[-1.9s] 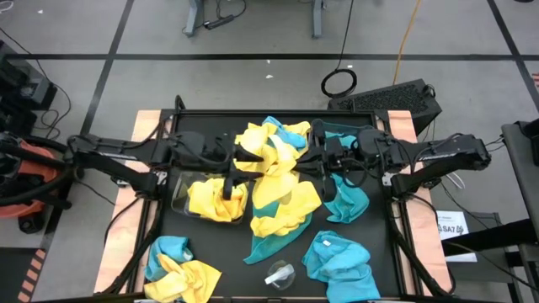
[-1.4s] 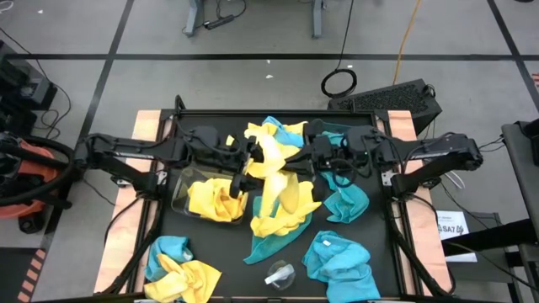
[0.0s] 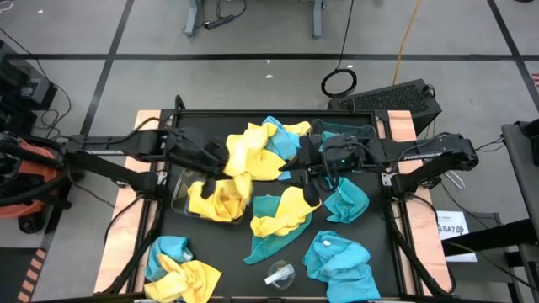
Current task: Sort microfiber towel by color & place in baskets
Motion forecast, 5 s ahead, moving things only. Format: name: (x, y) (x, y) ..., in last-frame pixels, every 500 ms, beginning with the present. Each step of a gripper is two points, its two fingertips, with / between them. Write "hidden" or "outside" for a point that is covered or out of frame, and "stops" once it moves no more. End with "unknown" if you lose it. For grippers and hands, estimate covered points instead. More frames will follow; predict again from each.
yellow microfiber towel: (231, 178) (220, 185) (210, 192) (206, 195) (207, 198) (207, 200) stops
robot's left gripper: (238, 176)/(238, 177) (218, 186)/(218, 186) (210, 201)/(210, 201) (207, 207)/(207, 207) (205, 206)/(207, 211) (197, 203)/(199, 215) (187, 198)/(188, 210) (210, 188)/(209, 202) (212, 197)/(212, 203) (212, 202)/(212, 205) (215, 201)/(216, 205)
robot's right gripper: (279, 181)/(279, 171) (282, 184)/(281, 172) (283, 184)/(282, 173) (283, 184)/(282, 172) (282, 181)/(282, 170) (282, 182)/(282, 170) (282, 182)/(282, 170) (282, 182)/(282, 171) (283, 183)/(282, 171) (286, 185)/(286, 173) (301, 195)/(301, 185)

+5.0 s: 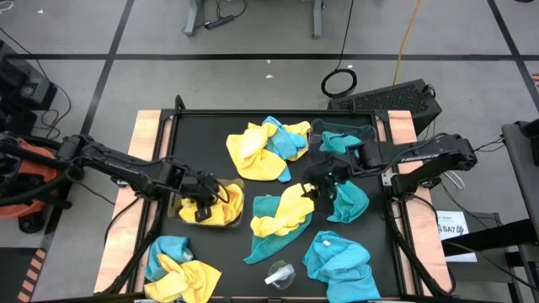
teal microfiber towel: (346, 199) (346, 199) (346, 199) (344, 199) (339, 199) (333, 193) (334, 173) (342, 149) (349, 141) (351, 143) (350, 149)
robot's left gripper: (215, 201)/(216, 205) (222, 199)/(223, 209) (230, 196)/(229, 207) stops
robot's right gripper: (301, 195)/(301, 185) (325, 209)/(325, 199) (351, 215)/(354, 206) (346, 212)/(352, 201) (344, 211)/(345, 209) (335, 211)/(335, 211) (340, 174)/(340, 174) (358, 141)/(358, 141) (364, 129)/(364, 129) (357, 130)/(357, 130) (346, 147)/(346, 147)

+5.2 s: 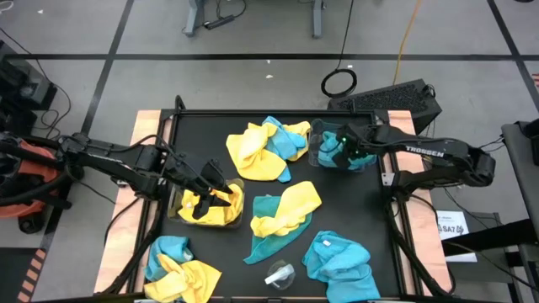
robot's right gripper: (348, 150)/(348, 150) (347, 159)/(348, 159) (344, 160)/(348, 158) (335, 147)/(342, 143) (323, 141)/(328, 135) (318, 179)/(318, 170) (323, 206)/(321, 197) (323, 232)/(321, 222) (311, 223)/(311, 212) (296, 224)/(295, 214) (294, 223)/(295, 216)

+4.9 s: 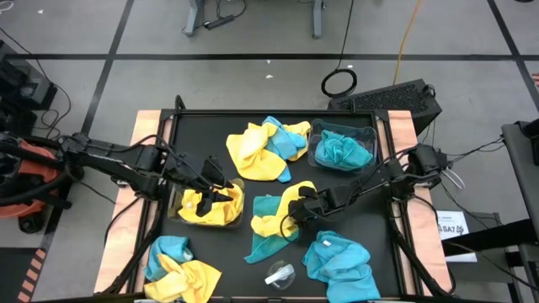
yellow microfiber towel: (286, 211) (281, 215) (286, 209) (298, 185) (299, 176) (295, 176) (291, 177) (284, 178) (269, 178) (224, 185) (214, 194)
robot's left gripper: (234, 188)/(233, 200) (234, 188)/(233, 200) (238, 184)/(237, 196) (241, 183)/(239, 195) (245, 173)/(245, 186) (270, 166)/(271, 185) (288, 167)/(287, 186) (289, 174)/(289, 181) (267, 181)/(267, 182) (223, 183)/(223, 183) (214, 199)/(214, 199)
robot's right gripper: (295, 224)/(295, 215) (291, 217)/(291, 216) (293, 201)/(293, 201) (307, 172)/(307, 172) (310, 164)/(310, 164) (306, 163)/(306, 163) (298, 163)/(298, 163) (293, 166)/(293, 166) (295, 174)/(296, 167) (296, 178)/(299, 166) (297, 178)/(299, 165)

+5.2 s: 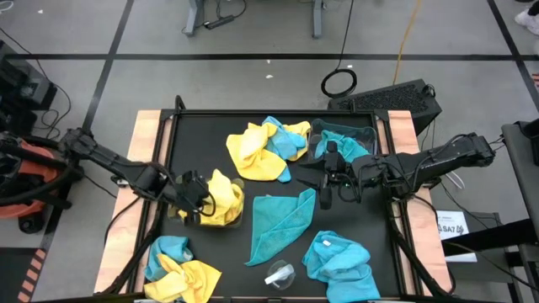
robot's left gripper: (210, 203)/(210, 203) (203, 211)/(203, 211) (201, 212)/(202, 218) (199, 208)/(200, 219) (196, 204)/(196, 215) (203, 200)/(202, 213) (216, 192)/(215, 206) (217, 192)/(216, 205) stops
robot's right gripper: (297, 178)/(299, 166) (297, 178)/(299, 166) (297, 178)/(299, 166) (297, 178)/(299, 166) (297, 179)/(299, 167) (299, 195)/(299, 182) (290, 215)/(289, 204) (280, 224)/(277, 209) (278, 233)/(274, 217) (277, 231)/(276, 219) (278, 224)/(278, 224)

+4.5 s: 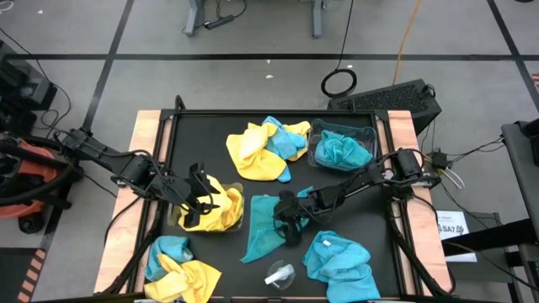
teal microfiber towel: (275, 222) (276, 219) (279, 198) (296, 175) (317, 153) (331, 141) (336, 144) (340, 146) (341, 149) stops
robot's left gripper: (221, 194)/(220, 207) (221, 194)/(220, 207) (222, 193)/(221, 206) (223, 192)/(222, 206) (227, 186)/(226, 199) (228, 182)/(228, 196) (231, 181)/(231, 194) (239, 179)/(240, 192) (242, 176)/(243, 189) stops
robot's right gripper: (277, 231)/(276, 219) (278, 224)/(278, 224) (282, 199)/(282, 198) (302, 151)/(302, 151) (328, 137)/(328, 137) (340, 138)/(340, 138) (346, 139)/(346, 139) (351, 142)/(351, 142) (350, 152)/(350, 152) (349, 152)/(349, 152) (346, 157)/(346, 157)

